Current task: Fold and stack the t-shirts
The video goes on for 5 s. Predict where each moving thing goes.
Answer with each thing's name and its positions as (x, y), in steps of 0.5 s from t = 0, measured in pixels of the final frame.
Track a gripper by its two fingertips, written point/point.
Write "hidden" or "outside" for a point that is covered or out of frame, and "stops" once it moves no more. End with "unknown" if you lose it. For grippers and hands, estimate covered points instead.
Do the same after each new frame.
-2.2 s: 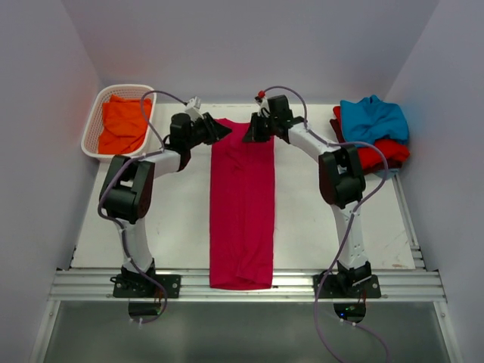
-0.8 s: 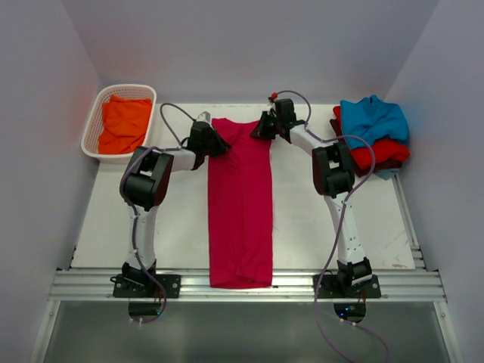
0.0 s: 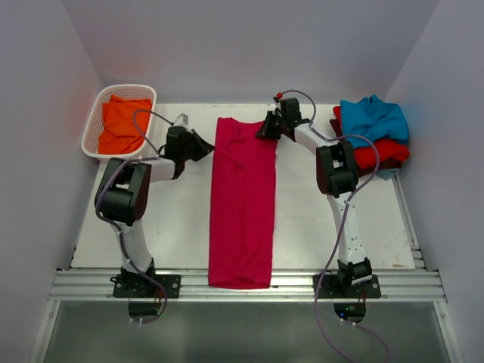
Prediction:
robot's left gripper: (214, 147)/(214, 147) (244, 125)/(244, 125) (244, 135)/(244, 135) (215, 133)/(215, 133) (225, 124)/(231, 122) (236, 128)/(242, 126) (236, 131)/(240, 130) (233, 132)/(243, 131) (239, 134)/(239, 134) (230, 129)/(230, 129) (221, 127)/(222, 127)

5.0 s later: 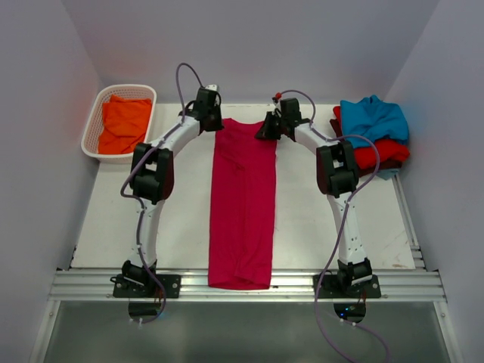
magenta t-shirt: (243, 204) (243, 204) (243, 204) (243, 206) (244, 206) (244, 205) (247, 199) (250, 186) (250, 181) stops
robot's left gripper: (218, 126)/(221, 126) (208, 110)/(214, 109) (232, 135)/(232, 135) (223, 139)/(223, 138) (210, 110)/(214, 110) (226, 193)/(226, 193) (232, 201)/(232, 201) (228, 167)/(228, 167) (218, 210)/(231, 211) (210, 251)/(221, 248) (219, 248)/(231, 244)
robot's right gripper: (257, 137)/(257, 137) (258, 137)/(258, 137) (258, 137)/(258, 137) (261, 140)/(261, 140) (266, 114)/(269, 114) (261, 195)/(261, 195) (260, 193)/(260, 193) (274, 163)/(274, 163) (283, 192)/(295, 192) (287, 250)/(297, 253) (275, 246)/(283, 250)

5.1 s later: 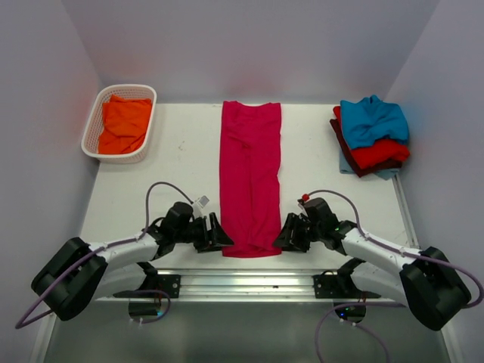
magenta t-shirt: (250, 180) (251, 180) (252, 179) (252, 165) (253, 161) (252, 157) (252, 157) (254, 161) (257, 167) (258, 172) (258, 175)
robot's left gripper: (221, 247)/(232, 243) (231, 249)/(231, 249) (227, 243)/(227, 243) (228, 211)/(228, 211) (232, 187)/(232, 187) (216, 154)/(235, 149) (209, 177)/(227, 173) (213, 197)/(230, 194) (232, 204)/(233, 203) (231, 219)/(231, 219) (231, 210)/(231, 210)
robot's right gripper: (273, 245)/(281, 249) (278, 250)/(278, 250) (282, 242)/(282, 242) (278, 201)/(278, 201) (278, 186)/(278, 186) (268, 144)/(283, 146) (285, 171)/(300, 173) (276, 194)/(290, 196) (283, 201)/(283, 201) (288, 214)/(288, 214) (290, 196)/(290, 197)

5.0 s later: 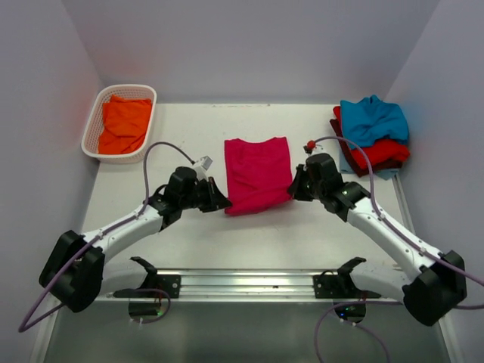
magenta t-shirt: (258, 175) (257, 166) (257, 154) (257, 153) (257, 153) (257, 152) (256, 152) (245, 169) (237, 190) (237, 196) (236, 196)
robot's left gripper: (230, 203)/(230, 203) (230, 155)/(230, 155) (211, 131)/(224, 122) (231, 132)/(241, 127) (263, 145)/(264, 143) (270, 132)/(271, 130) (268, 134)/(269, 133) (256, 153)/(257, 152) (252, 176)/(253, 176) stops
robot's right gripper: (290, 189)/(290, 189) (283, 154)/(283, 154) (274, 131)/(291, 136) (291, 134)/(295, 135) (296, 158)/(296, 158) (284, 155)/(294, 160) (283, 153)/(293, 158) (284, 162)/(295, 168) (273, 181)/(284, 185) (263, 198)/(277, 202) (258, 195)/(274, 200)

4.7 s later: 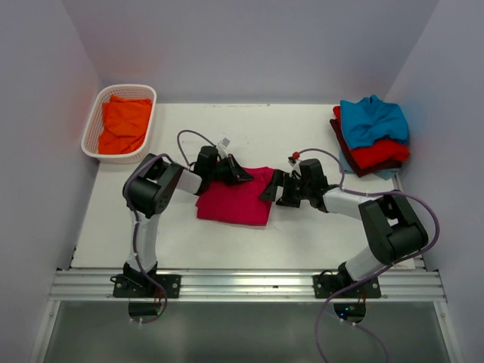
magenta t-shirt: (237, 196) (234, 197) (230, 196) (260, 182) (329, 117) (367, 97) (374, 102) (364, 108) (368, 85) (367, 94) (369, 116)
robot's left gripper: (253, 178)/(253, 178) (253, 179)/(253, 179) (256, 177)/(256, 177) (231, 132)/(236, 130) (220, 168)/(227, 164) (217, 175)/(224, 172) (220, 179)/(226, 175) (220, 184)/(226, 181) stops
robot's right gripper: (259, 198)/(276, 202) (246, 190)/(262, 194) (242, 198)/(243, 198) (272, 176)/(274, 177) (336, 95)/(337, 97) (396, 70)/(397, 72) (367, 108)/(368, 110) (368, 131)/(370, 132) (367, 88)/(368, 90) (375, 62)/(376, 63) (373, 121)/(374, 123)

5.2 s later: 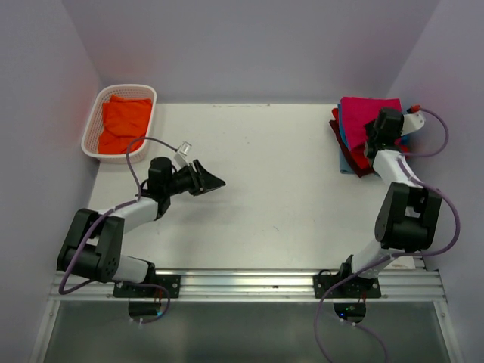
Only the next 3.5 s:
robot's left gripper: (219, 185)/(224, 182) (218, 184)/(223, 183) (218, 183)/(223, 182) (213, 181)/(224, 179) (179, 151)/(199, 148) (133, 130)/(152, 118) (108, 119)/(125, 102) (124, 140)/(142, 127)
robot's right gripper: (374, 124)/(380, 133) (364, 136)/(378, 156) (368, 142)/(368, 142) (352, 140)/(358, 147) (276, 164)/(295, 160) (231, 198)/(249, 183) (232, 200)/(251, 185) (236, 201)/(256, 185)

